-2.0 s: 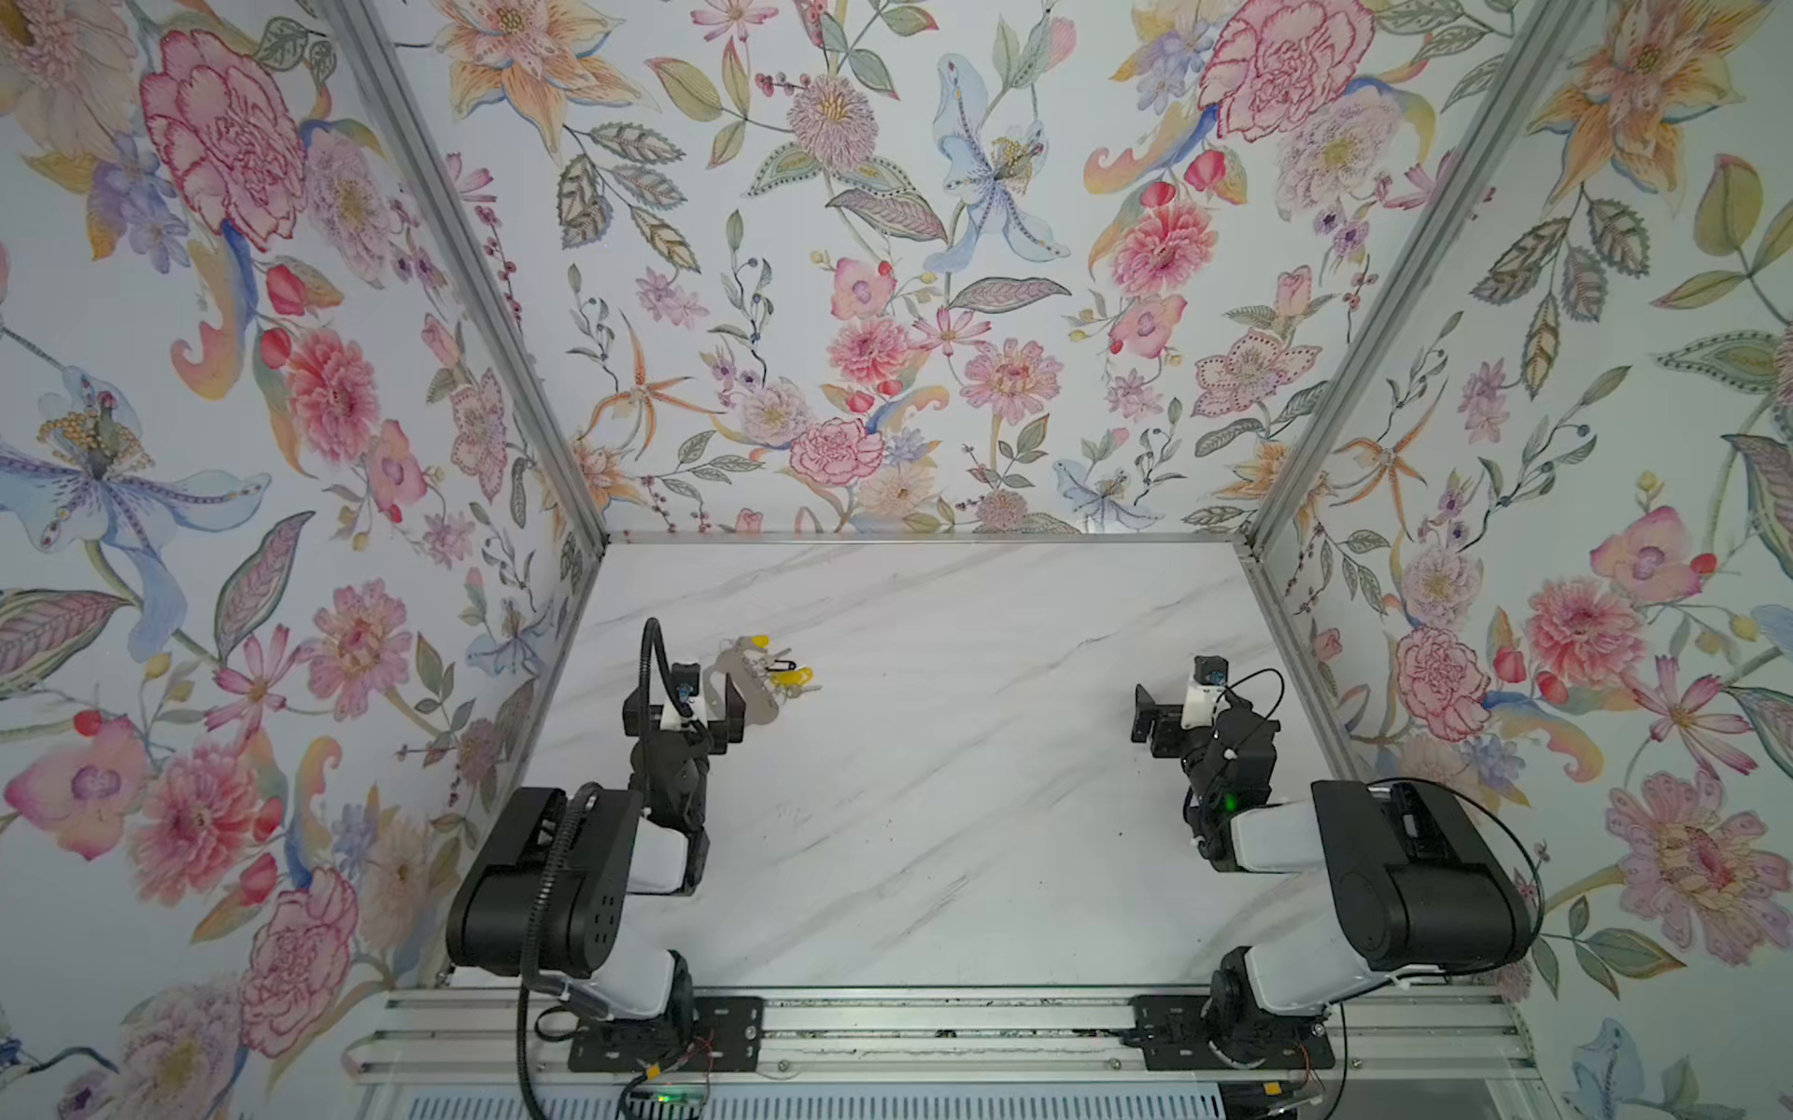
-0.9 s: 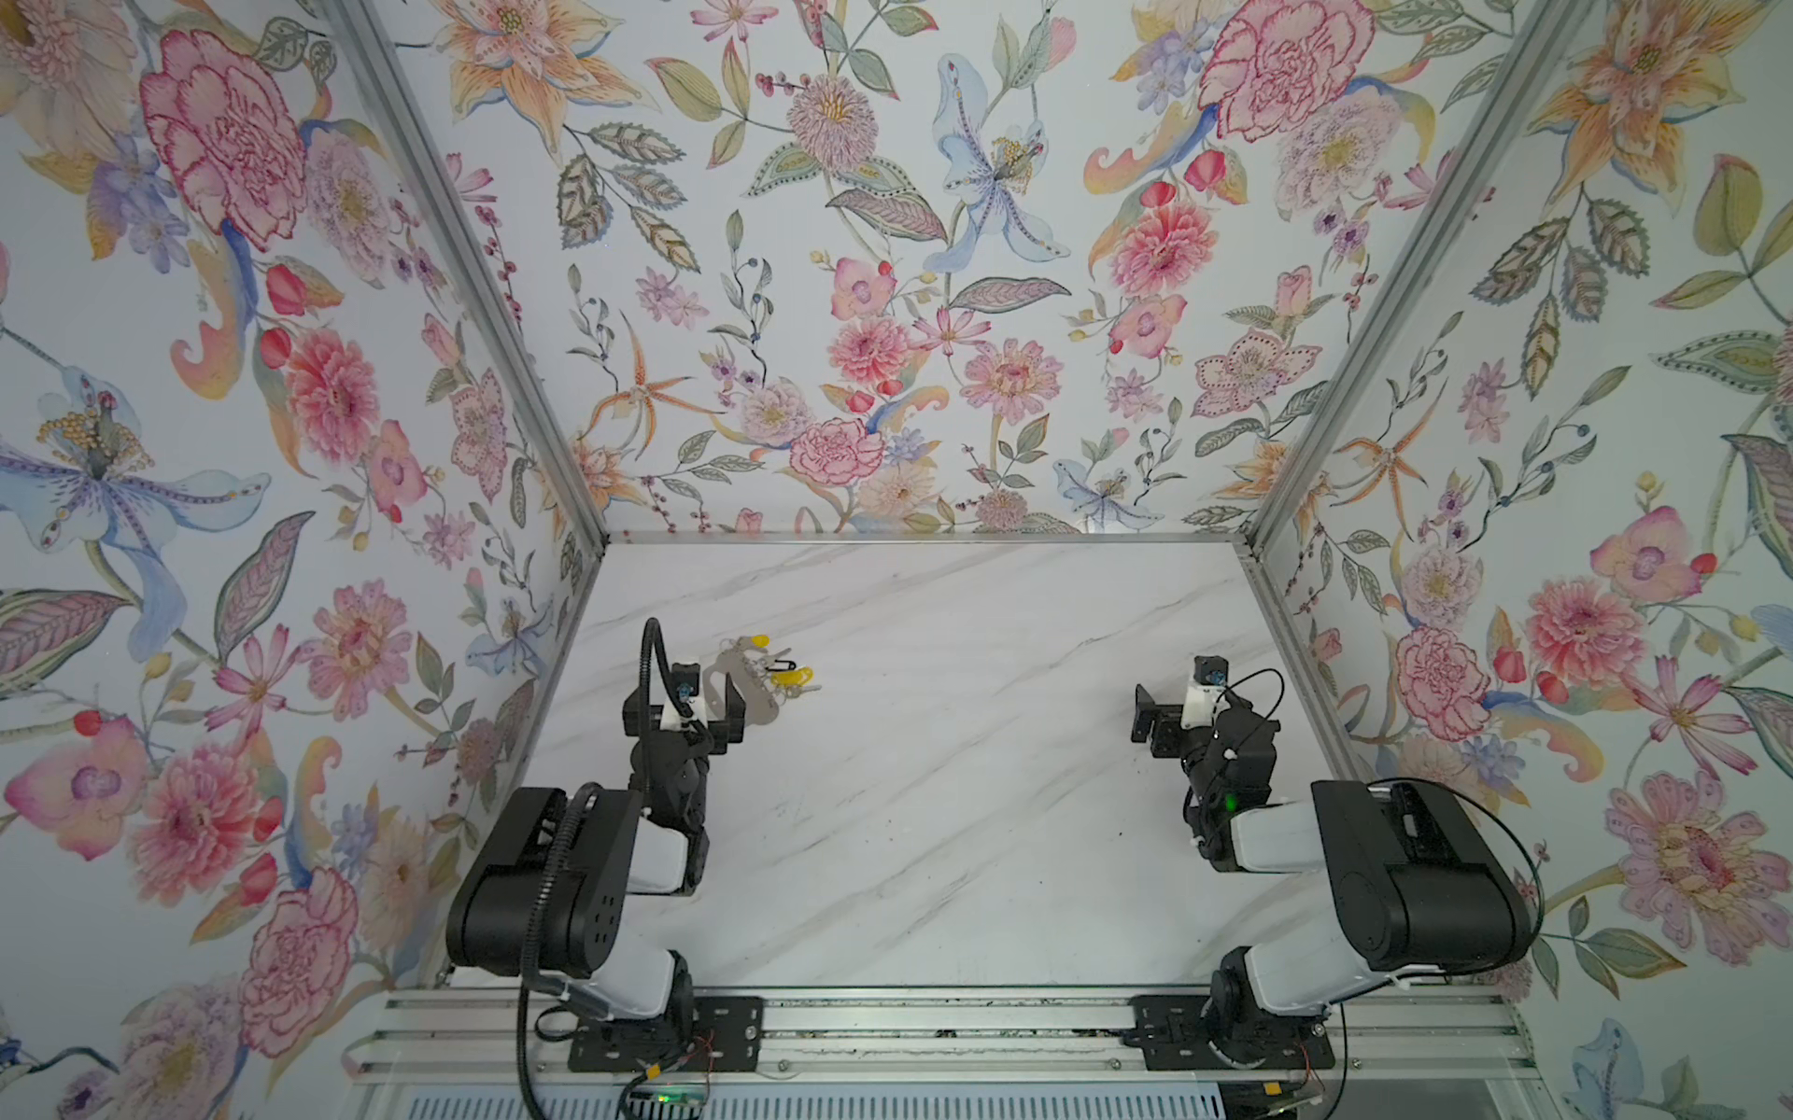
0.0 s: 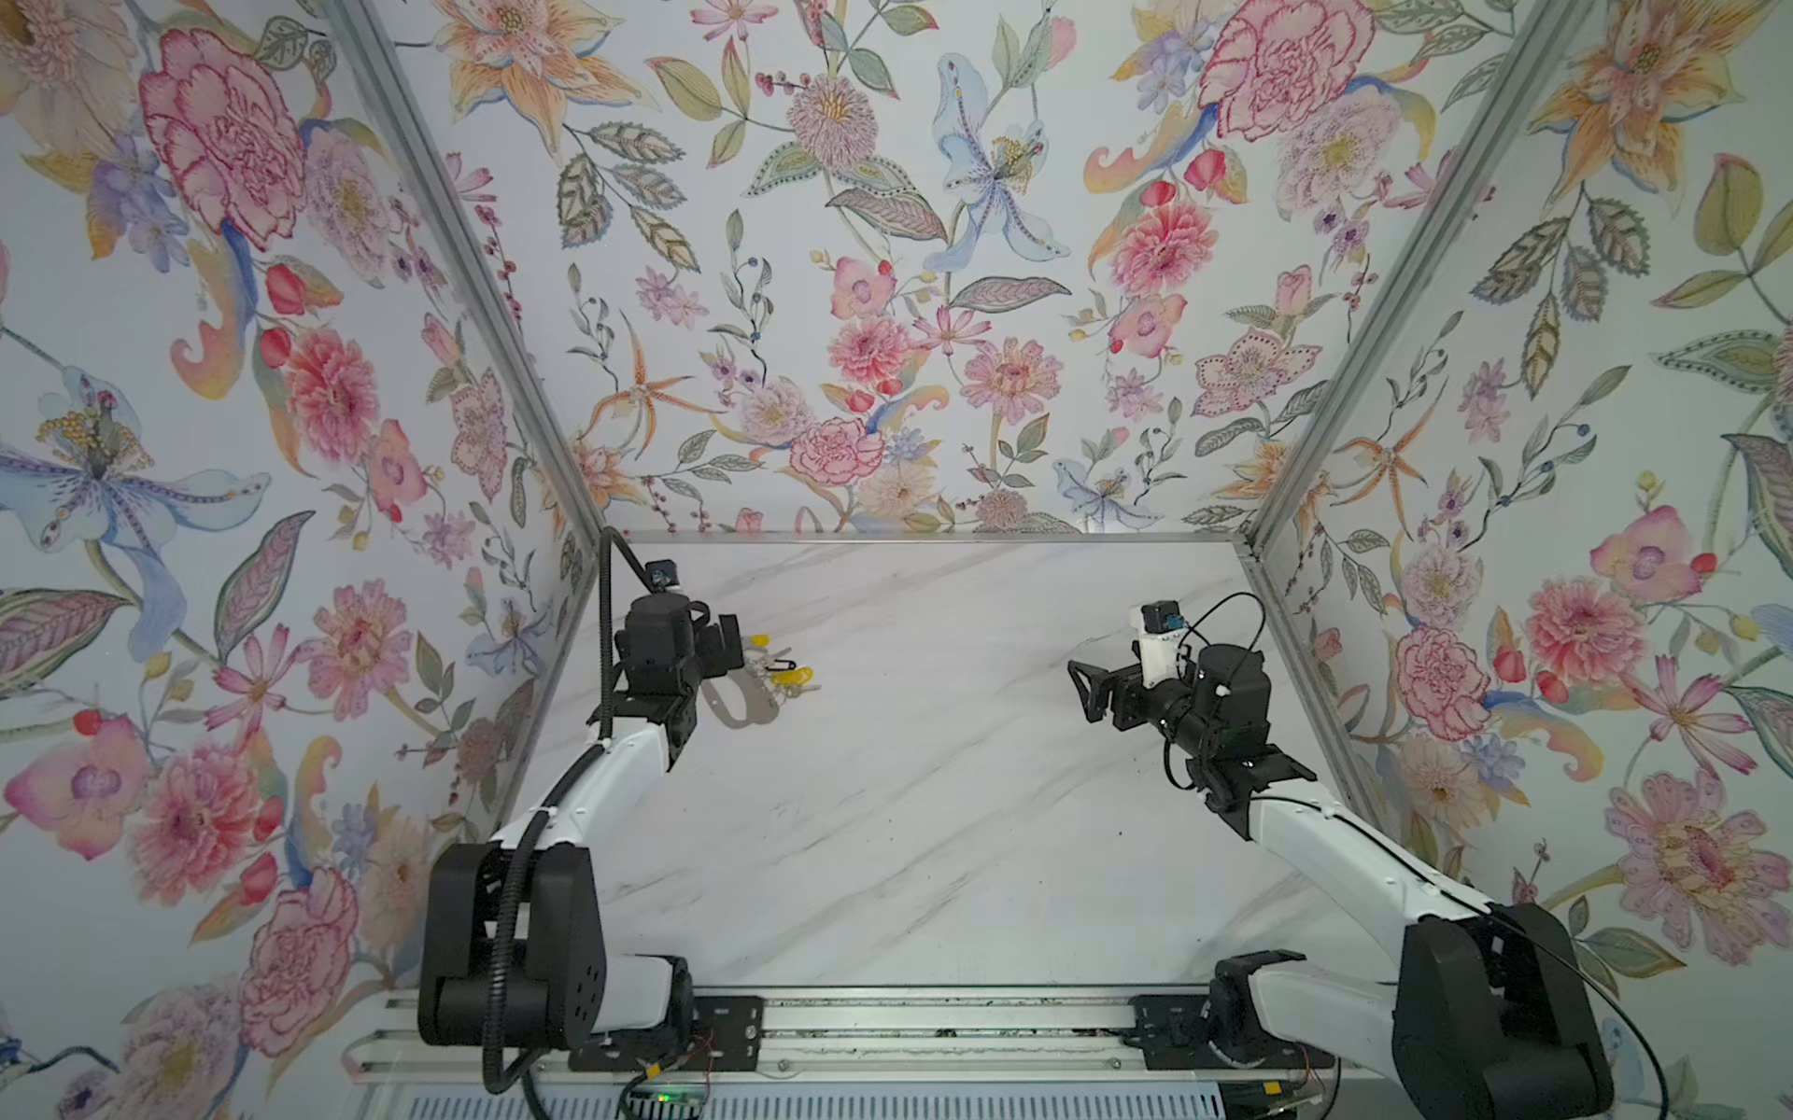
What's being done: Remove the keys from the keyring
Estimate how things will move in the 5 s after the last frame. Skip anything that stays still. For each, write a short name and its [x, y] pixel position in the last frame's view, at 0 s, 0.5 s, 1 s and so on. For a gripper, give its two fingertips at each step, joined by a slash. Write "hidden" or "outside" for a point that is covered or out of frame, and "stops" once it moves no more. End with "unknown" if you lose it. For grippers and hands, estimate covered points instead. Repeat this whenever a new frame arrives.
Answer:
metal keyring plate with tagged keys: [751, 680] [751, 680] [751, 680] [751, 680] [754, 683] [812, 694] [849, 689] [849, 691] [846, 692] [846, 692] [864, 694]
robot's left gripper: [650, 633]/[722, 622] [671, 698]/[728, 688] [689, 680]/[727, 674] [697, 683]/[716, 680] [708, 683]/[721, 682] [771, 691]/[783, 693] [849, 708]/[861, 712] [804, 690]/[826, 695] [793, 675]/[815, 682] [797, 687]/[813, 691] [810, 692]/[821, 696]
robot's right gripper: [1072, 666]/[1131, 647] [1026, 696]/[1080, 669] [1026, 697]/[1080, 672] [1029, 700]/[1084, 676] [1027, 701]/[1081, 676] [1023, 698]/[1077, 672] [1018, 701]/[1068, 676] [1007, 707]/[1055, 684] stops

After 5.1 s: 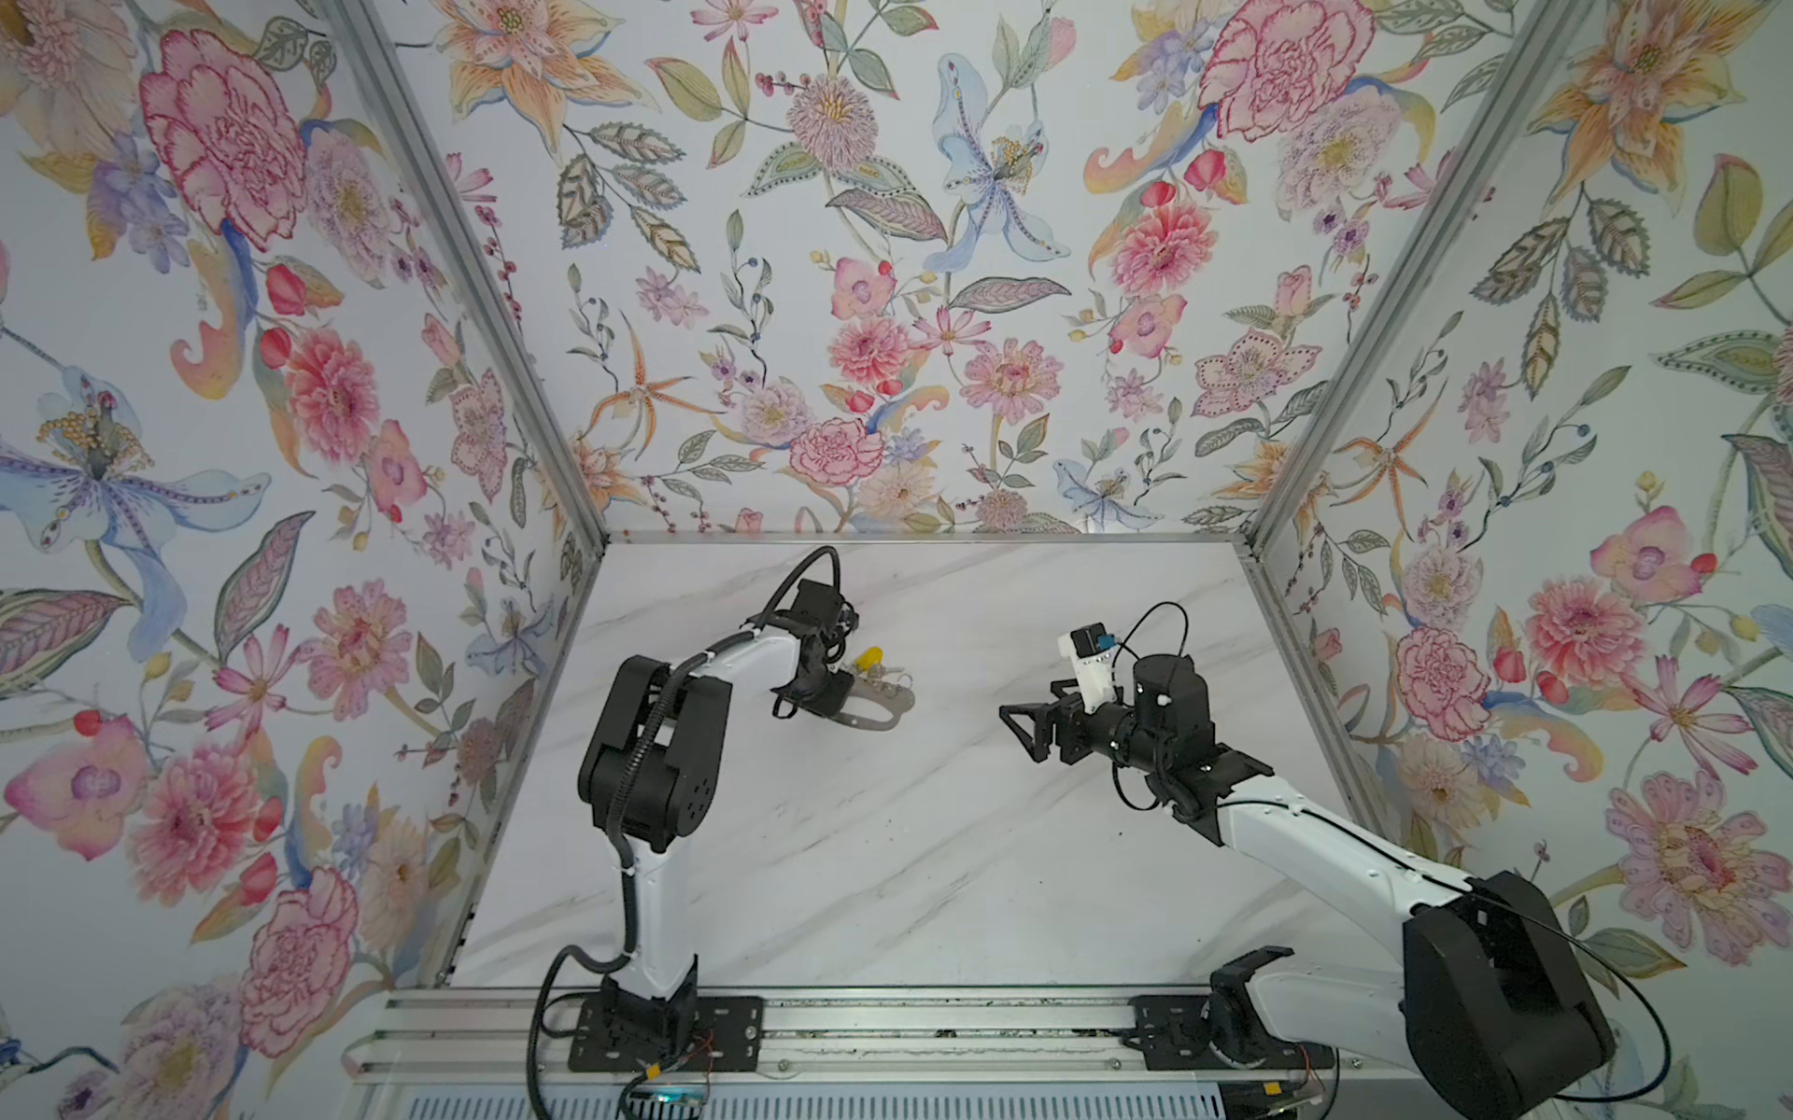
metal keyring plate with tagged keys: [869, 694] [906, 727] [941, 753] [939, 753] [931, 753] [906, 764] [894, 770] [895, 770] [895, 767] [886, 757] [881, 753]
robot's left gripper: [821, 700]/[831, 705] [869, 734]/[878, 741] [898, 750]/[907, 758] [876, 746]/[898, 760] [858, 763]/[895, 770] [847, 806]/[885, 805] [850, 799]/[881, 796] [855, 801]/[880, 798] [860, 786]/[881, 782] stops
robot's right gripper: [1003, 710]/[1050, 687] [996, 705]/[1041, 686] [997, 719]/[1038, 710] [972, 725]/[1005, 720] [943, 741]/[971, 734] [910, 787]/[937, 778] [907, 775]/[940, 772] [899, 781]/[929, 777] [890, 774]/[917, 773] [891, 759]/[914, 769] [879, 741]/[894, 752]

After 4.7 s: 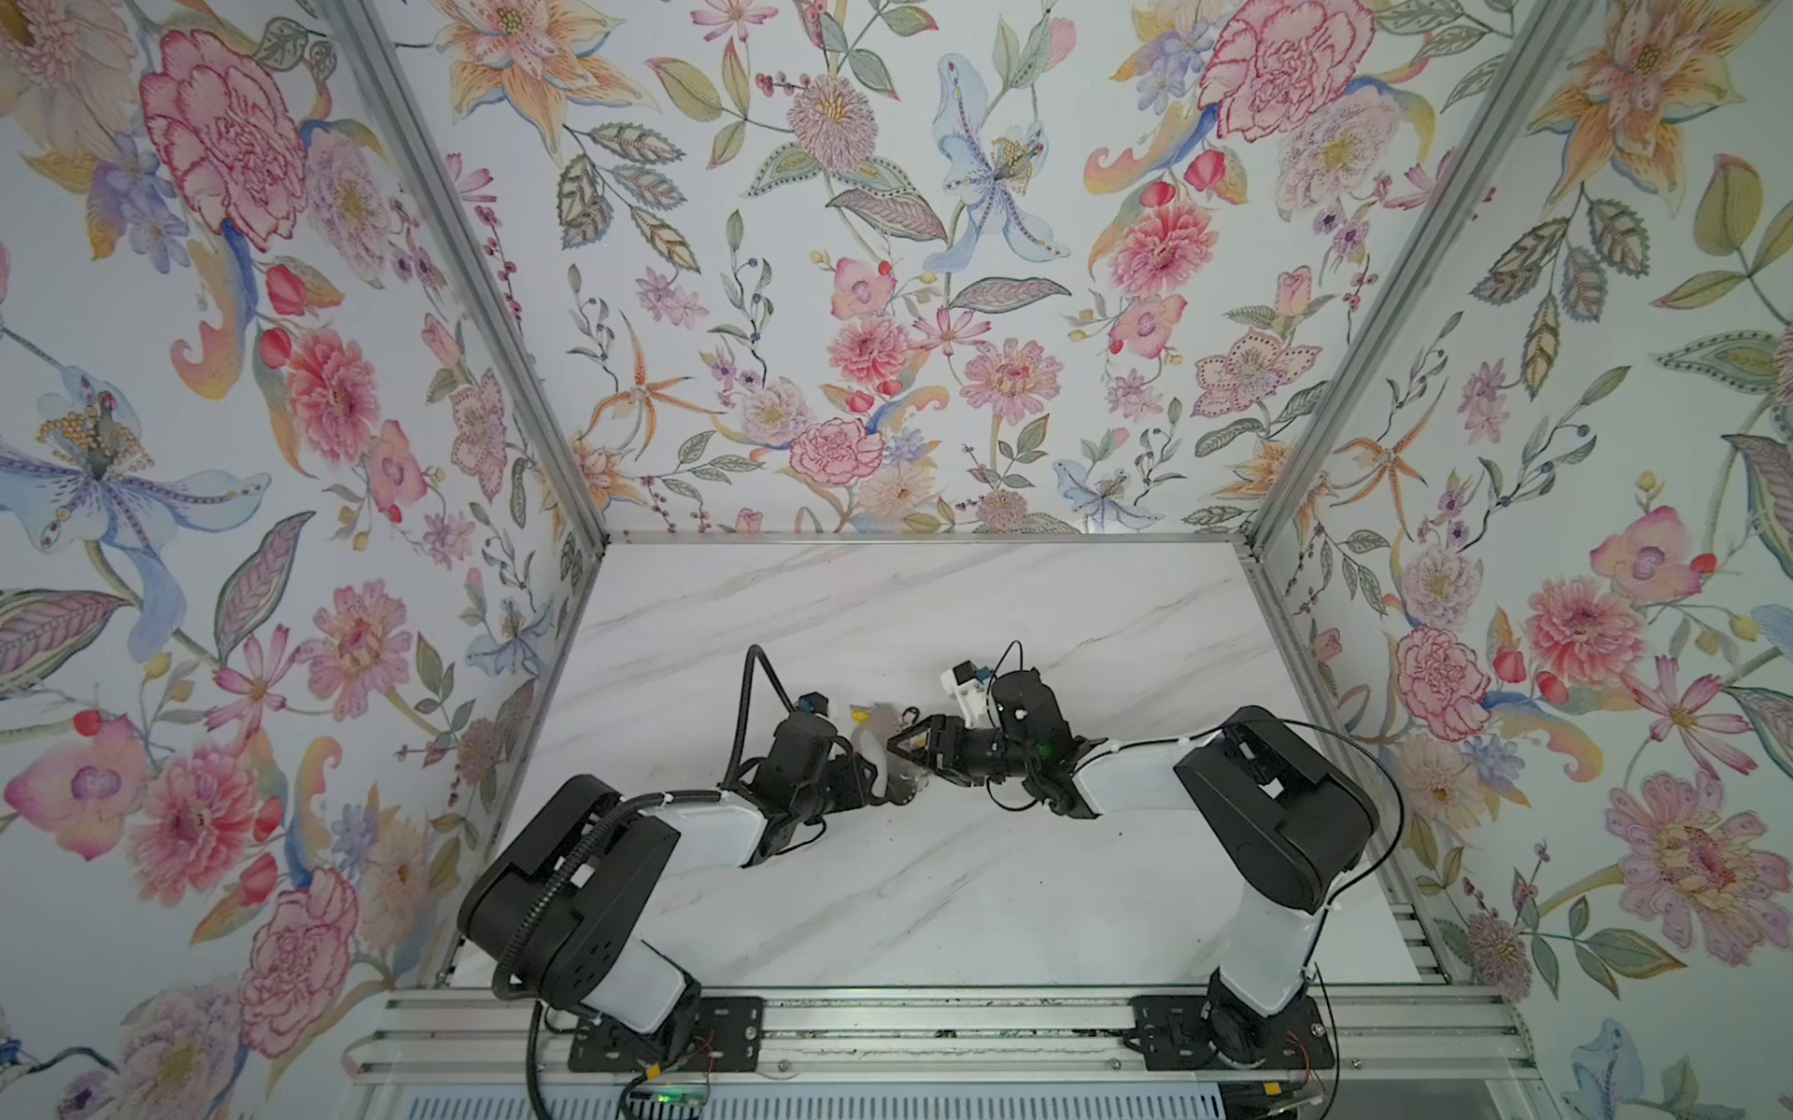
metal keyring plate with tagged keys: [883, 753] [880, 753] [877, 753] [871, 756] [878, 710] [885, 664] [881, 638] [880, 619] [881, 608] [855, 573] [851, 577]
robot's left gripper: [857, 777]/[876, 773] [861, 781]/[879, 778] [859, 782]/[877, 778] [848, 788]/[871, 784] [808, 738]/[847, 730] [827, 699]/[856, 690] [848, 651]/[856, 647] [855, 636]/[858, 635] [861, 618]/[861, 618] [829, 572]/[829, 572] [827, 579]/[828, 579]
robot's right gripper: [889, 744]/[908, 755] [879, 748]/[894, 759] [885, 755]/[894, 759] [886, 761]/[886, 762] [891, 743]/[891, 744] [903, 669]/[903, 670] [907, 641]/[907, 642] [903, 629]/[902, 629] [909, 627]/[908, 633] [939, 640]/[951, 629] [907, 682]/[923, 651]

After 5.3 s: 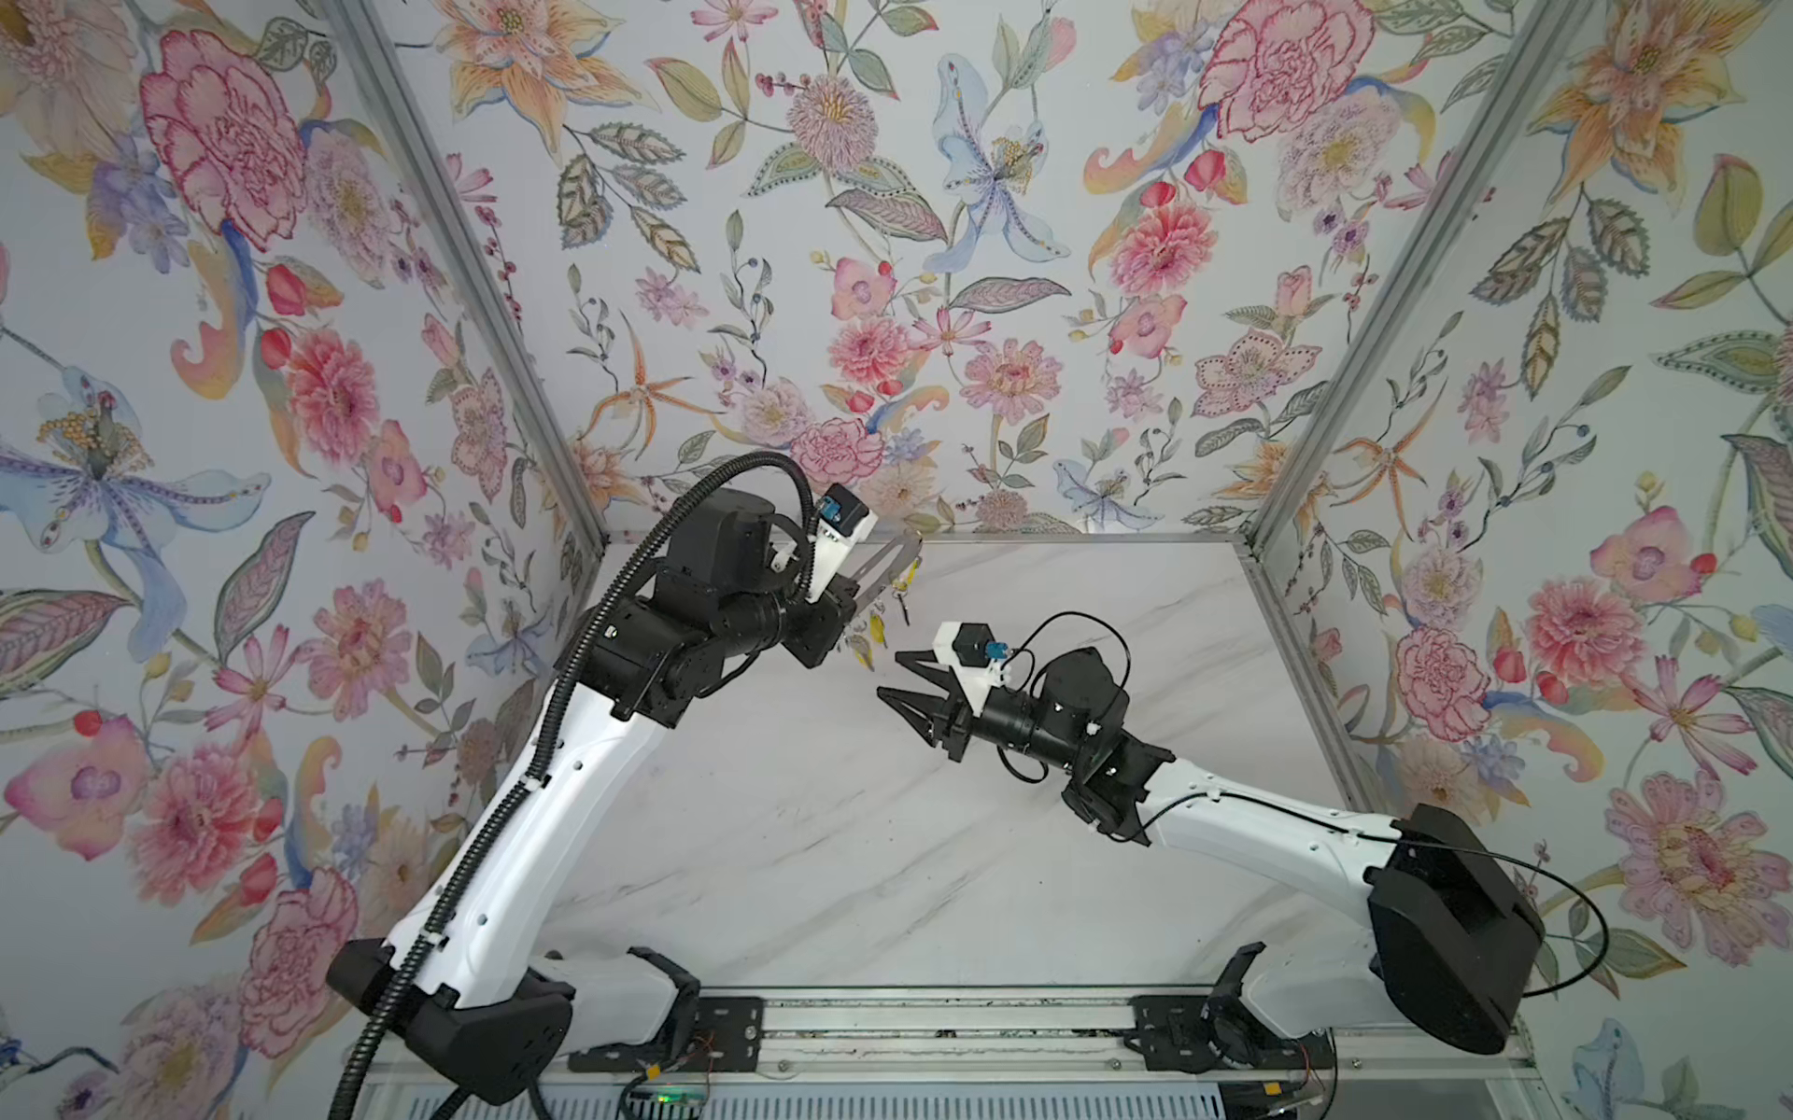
metal keyring plate with tagged keys: [880, 585] [894, 568] [894, 568] [892, 568] [882, 561] [887, 582] [909, 618] [938, 648] [967, 678] [970, 689] [967, 696]
robot's left gripper: [854, 588]/[854, 589] [862, 583]/[862, 584] [866, 584]/[867, 584] [867, 581]/[867, 582] [861, 576]/[862, 576] [858, 584]/[858, 584] [845, 624]/[860, 628] [792, 629]/[840, 641] [814, 620]/[859, 642] [888, 621]/[919, 662] [925, 633]/[949, 669]
robot's right gripper: [880, 688]/[895, 657] [870, 665]/[885, 641] [858, 655]/[870, 635] [853, 646]/[860, 634] [864, 637]/[864, 636] [906, 627]/[906, 627] [930, 628]/[931, 627] [952, 622]/[952, 621] [965, 633]/[965, 632] [967, 644]/[967, 643] [952, 652]/[952, 651]

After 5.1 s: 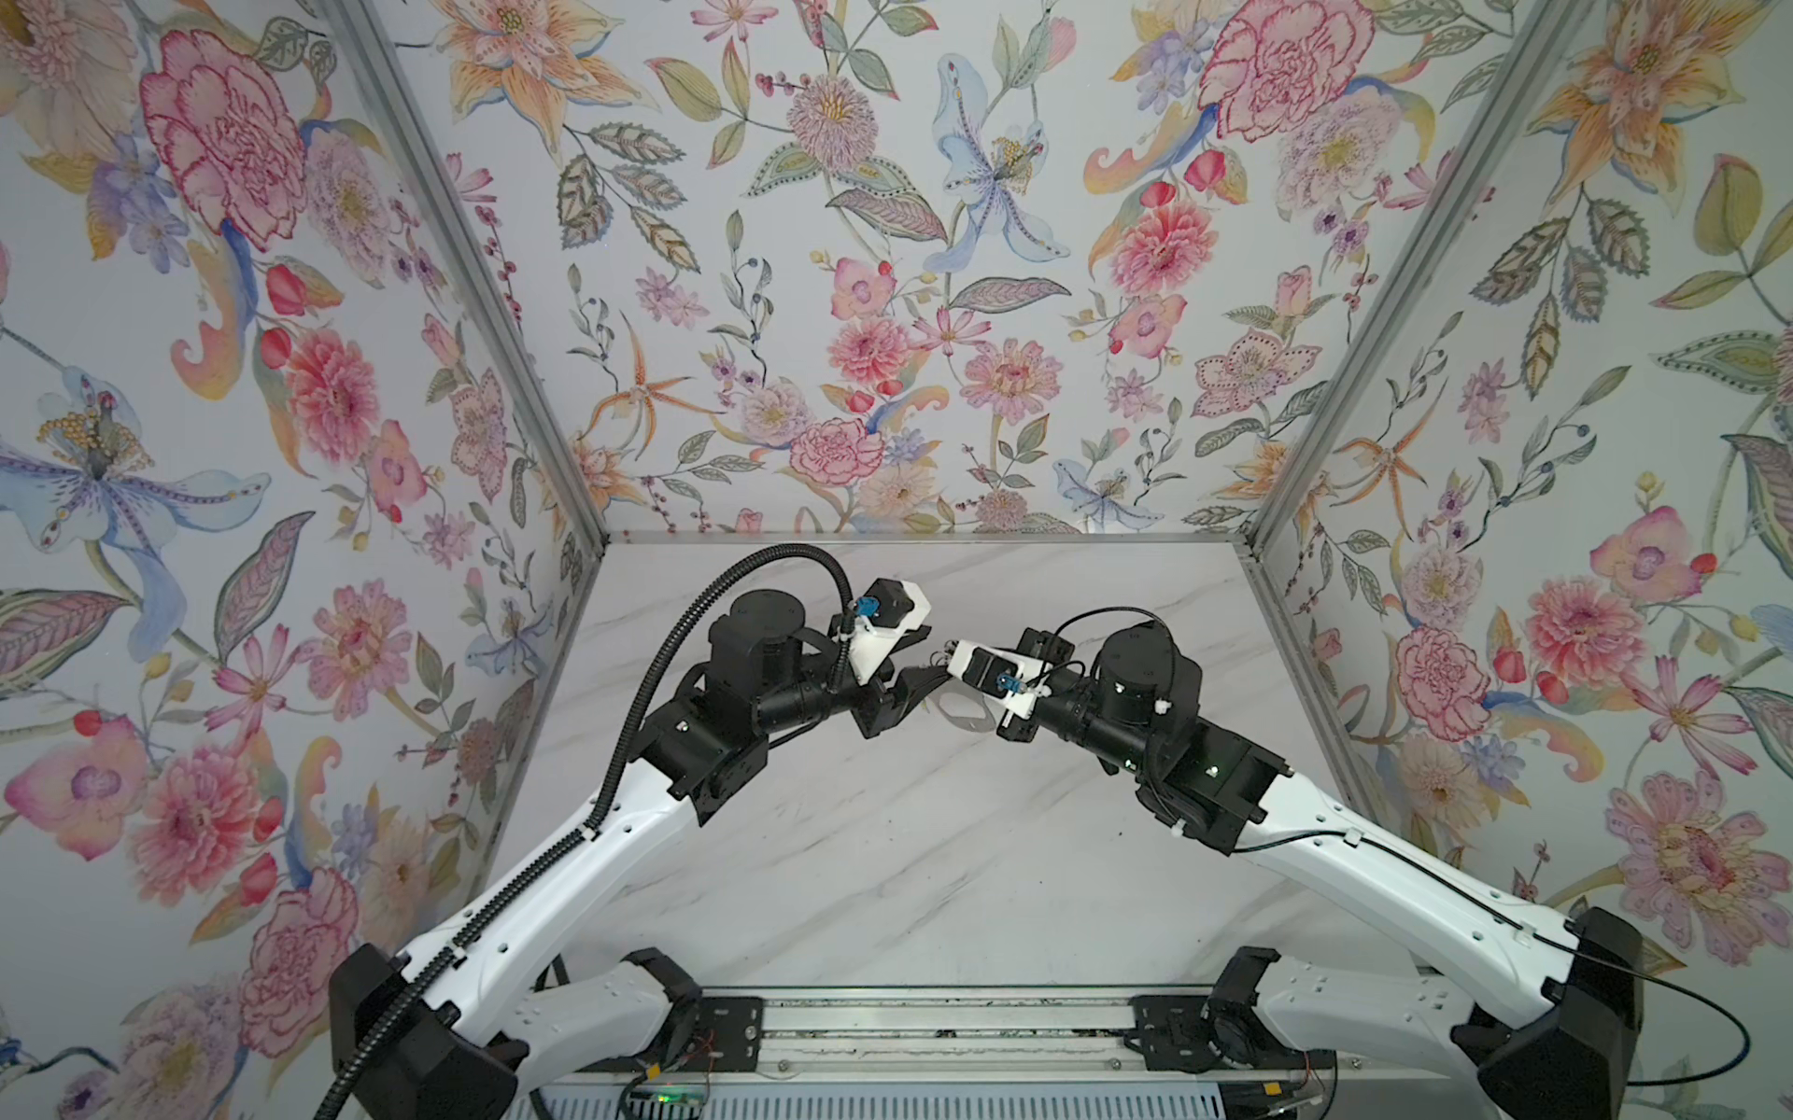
robot's left gripper: [932, 634]/[954, 671] [946, 636]/[971, 674] [911, 625]/[941, 666] [950, 633]/[966, 654] [987, 653]/[990, 659] [983, 687]/[992, 704] [935, 649]/[952, 674] [939, 629]/[957, 653] [964, 644]/[980, 667] [960, 653]/[968, 663] [955, 654]/[955, 654]
robot's right gripper: [952, 649]/[952, 648] [955, 640]/[956, 640] [984, 632]/[985, 631] [979, 638]/[979, 637] stops

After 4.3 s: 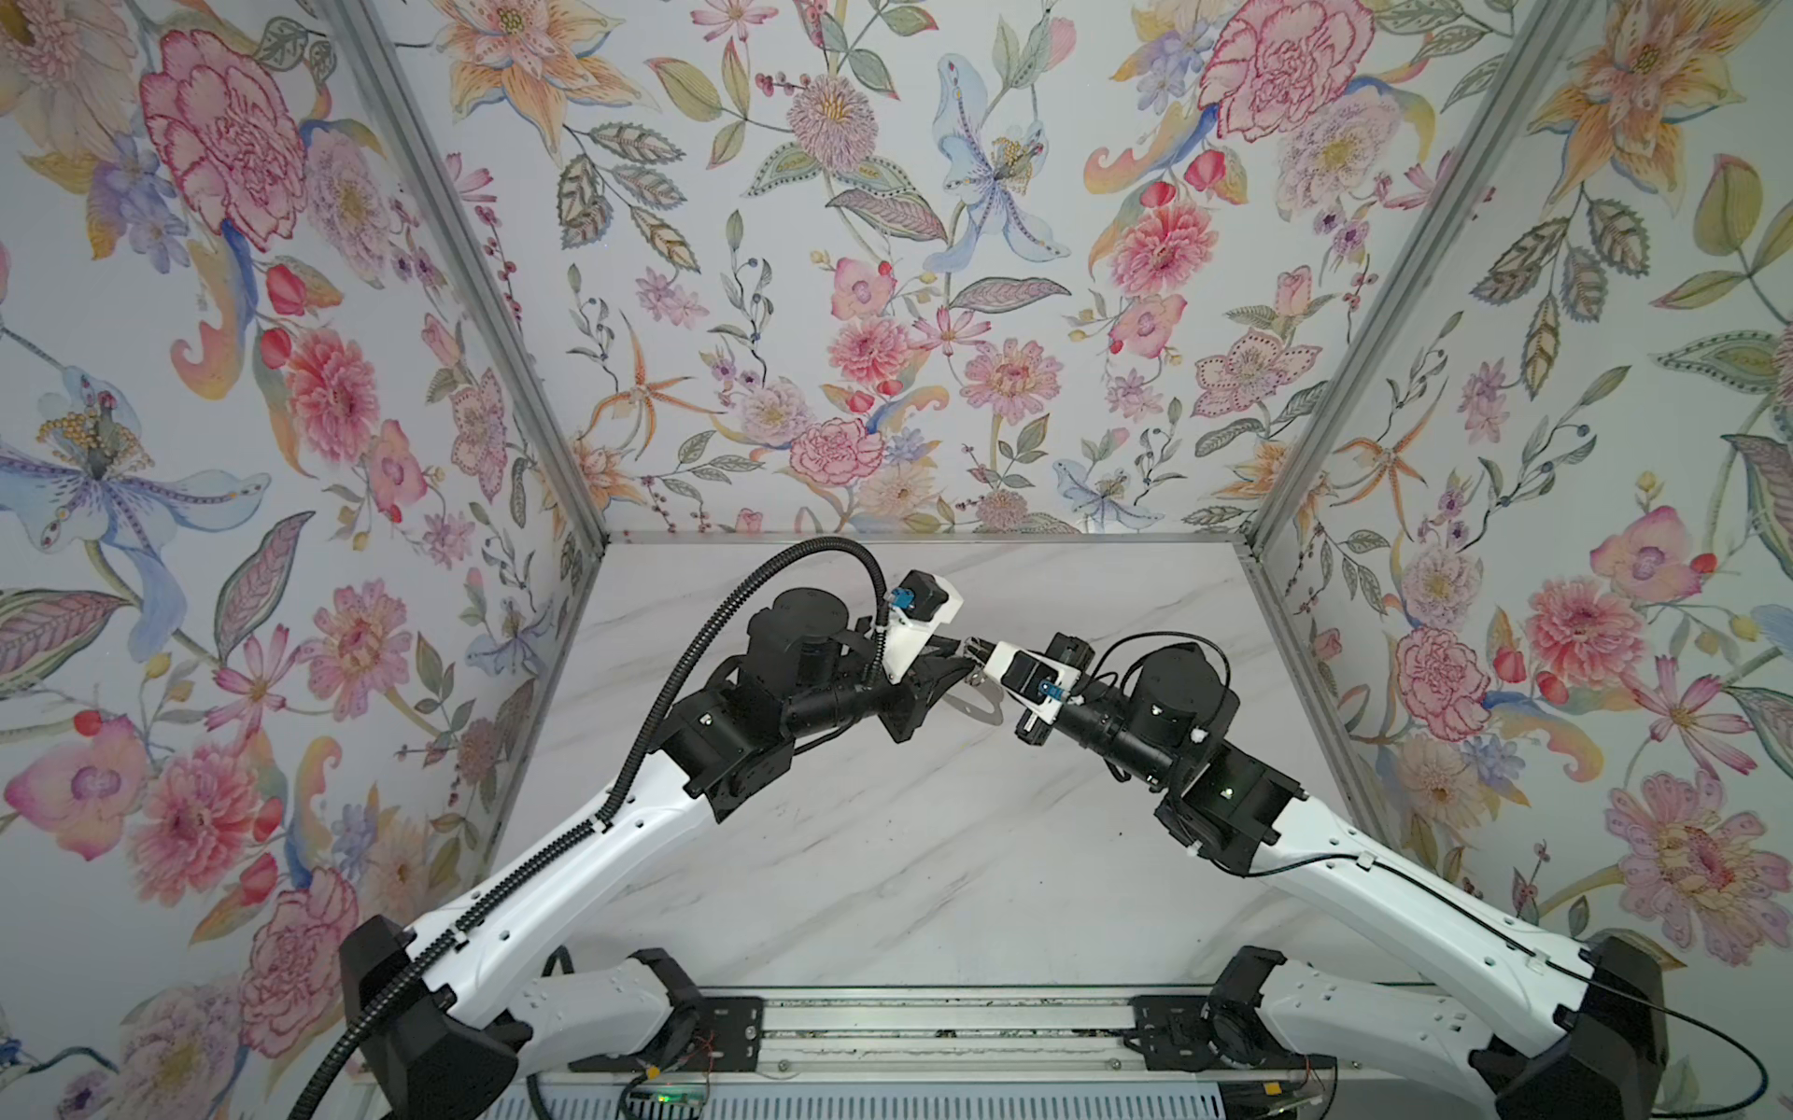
robot's left gripper: [960, 648]/[973, 665] [958, 654]/[959, 654] [949, 654]/[949, 654] [950, 638]/[950, 639] [957, 650]/[958, 650] [942, 652]/[953, 669] [935, 597]/[958, 637] [951, 623]/[969, 662] [941, 642]/[955, 674] [943, 662]/[950, 678] [945, 672]/[945, 672]

